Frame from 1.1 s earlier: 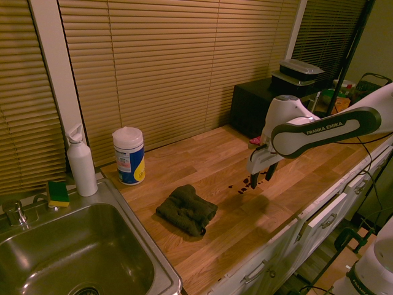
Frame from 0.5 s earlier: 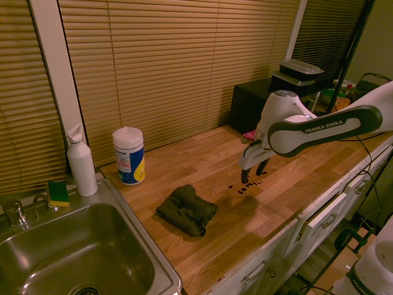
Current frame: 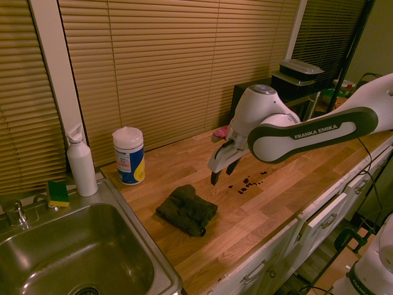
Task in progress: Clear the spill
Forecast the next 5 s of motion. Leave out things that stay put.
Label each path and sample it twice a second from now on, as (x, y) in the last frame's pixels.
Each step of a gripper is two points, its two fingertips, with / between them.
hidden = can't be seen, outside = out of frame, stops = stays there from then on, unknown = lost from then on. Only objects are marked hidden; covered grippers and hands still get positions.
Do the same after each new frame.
dark green cloth: (187, 210) (187, 210) (187, 210) (187, 210) (187, 210) (192, 206) (204, 202) (224, 194) (238, 185) (250, 177) (258, 171)
gripper: (227, 176)/(213, 186) (205, 192)/(190, 203) (199, 199)/(183, 211) (198, 202)/(182, 213) (193, 203)/(183, 210) (193, 202)/(188, 205) (207, 197)/(205, 199) (228, 189)/(226, 190) (240, 181)/(238, 182) (251, 175)/(249, 175) (264, 170)/(262, 170)

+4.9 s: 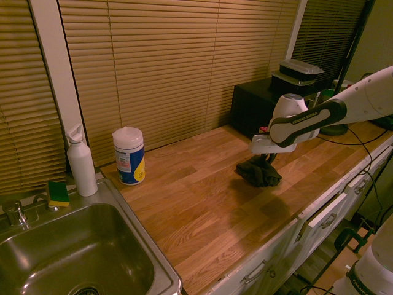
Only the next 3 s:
dark green cloth: (259, 171) (257, 172) (244, 177) (223, 189) (202, 201) (190, 209) (189, 211)
gripper: (263, 170)/(260, 170) (261, 169)/(259, 170) (245, 173)/(243, 173) (226, 177)/(224, 178) (204, 190)/(201, 191) (187, 200)/(184, 201) (189, 199)/(186, 200)

